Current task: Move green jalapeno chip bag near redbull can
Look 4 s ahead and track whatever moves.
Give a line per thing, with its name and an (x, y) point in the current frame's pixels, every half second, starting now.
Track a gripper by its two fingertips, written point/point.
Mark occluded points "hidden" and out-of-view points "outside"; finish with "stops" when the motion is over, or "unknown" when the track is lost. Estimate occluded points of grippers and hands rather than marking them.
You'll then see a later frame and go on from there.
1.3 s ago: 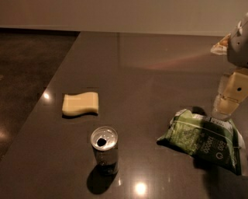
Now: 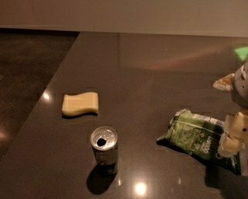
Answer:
green jalapeno chip bag: (205, 140) (204, 140) (204, 140) (196, 140) (184, 141) (175, 148) (165, 155) (161, 157) (160, 159)
robot gripper: (214, 85)/(224, 155) (211, 103)/(217, 156) (208, 121)/(210, 158) (202, 123)/(202, 153) (192, 124)/(193, 151) (181, 130)/(183, 158) (170, 135)/(174, 164) (163, 137)/(168, 168) (157, 126)/(177, 188)

